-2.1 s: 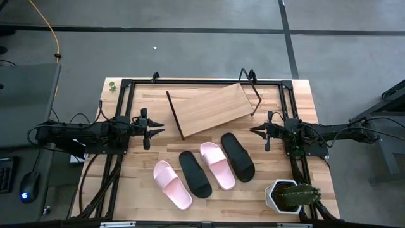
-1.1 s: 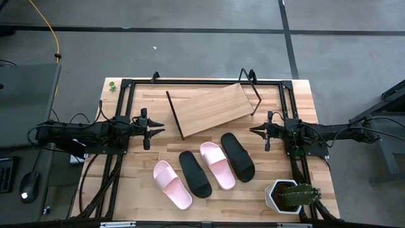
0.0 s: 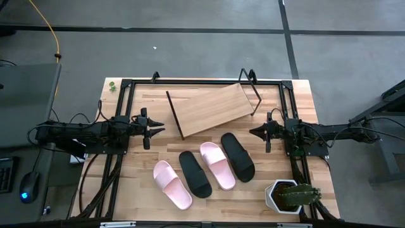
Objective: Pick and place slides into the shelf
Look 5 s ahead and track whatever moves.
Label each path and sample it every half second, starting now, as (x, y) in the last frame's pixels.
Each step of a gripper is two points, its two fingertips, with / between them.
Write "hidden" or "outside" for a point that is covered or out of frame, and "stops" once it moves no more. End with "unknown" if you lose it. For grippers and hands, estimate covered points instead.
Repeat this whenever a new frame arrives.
robot's left gripper: (164, 125)/(165, 129) (164, 123)/(165, 126) (163, 119)/(163, 122) (163, 120)/(163, 123) (163, 119)/(164, 122) (163, 119)/(164, 122) (159, 108)/(160, 112) (170, 98)/(170, 102) (168, 96)/(168, 100) (167, 110)/(166, 114) (170, 131)/(168, 135)
robot's right gripper: (249, 131)/(249, 131) (249, 131)/(249, 131) (249, 128)/(249, 127) (249, 128)/(249, 127) (249, 129)/(249, 128) (249, 127)/(249, 127) (255, 114)/(255, 114) (263, 99)/(263, 98) (258, 90)/(258, 90) (250, 96)/(250, 95) (241, 120)/(241, 119)

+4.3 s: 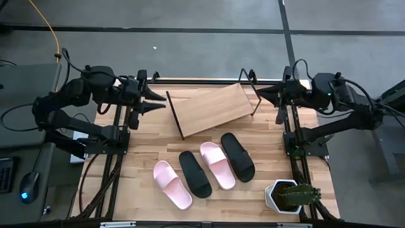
robot's left gripper: (167, 103)/(167, 107) (169, 120)/(168, 124) (167, 143)/(165, 147) (169, 144)/(167, 148) (172, 146)/(170, 150) stops
robot's right gripper: (254, 93)/(254, 92) (243, 110)/(243, 109) (243, 129)/(243, 128) (244, 130)/(244, 129) (240, 134)/(240, 133) (230, 143)/(230, 143) (230, 145)/(230, 144) (229, 148)/(229, 147) (224, 154)/(224, 153) (223, 160)/(223, 160) (220, 162)/(221, 162)

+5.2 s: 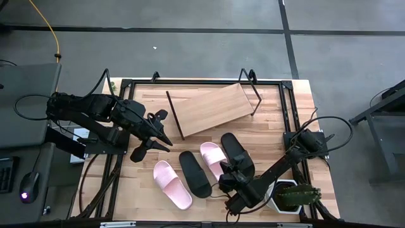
robot's right gripper: (220, 162)/(220, 162) (218, 165)/(218, 165) (219, 167)/(219, 167) (219, 170)/(219, 168) (218, 170)/(217, 163) (216, 163)/(216, 156) (215, 162)/(215, 155) (215, 162)/(215, 155) (215, 158)/(215, 151) (215, 158)/(215, 154) (214, 155)/(214, 155)

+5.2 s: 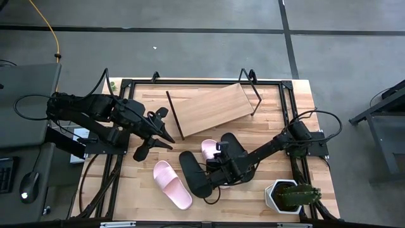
pink slide sandal: (217, 163) (217, 162) (218, 157) (221, 151) (223, 141) (223, 133) (221, 129) (215, 125) (209, 120) (205, 114) (198, 115)
robot's right gripper: (214, 155)/(214, 154) (215, 151)/(215, 151) (216, 146)/(216, 146) (220, 139)/(220, 139) (221, 129)/(221, 129) (222, 121)/(222, 121) (219, 118)/(219, 118) (215, 110)/(215, 110) (207, 108)/(207, 108) (203, 102)/(203, 102) (196, 104)/(196, 104)

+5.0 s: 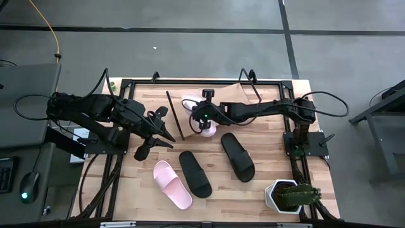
pink slide sandal: (199, 115) (195, 113) (193, 113) (191, 113) (189, 113) (187, 114) (184, 113) (184, 113) (183, 114) (182, 116) (180, 117)
robot's right gripper: (197, 104)/(197, 104) (193, 103)/(193, 103) (189, 103)/(189, 103) (190, 102)/(190, 102) (189, 102)/(189, 102) (186, 104)/(186, 104) (183, 102)/(183, 102) (183, 105)/(183, 105) (182, 106)/(182, 106) (180, 106)/(180, 106) (178, 110)/(179, 107)

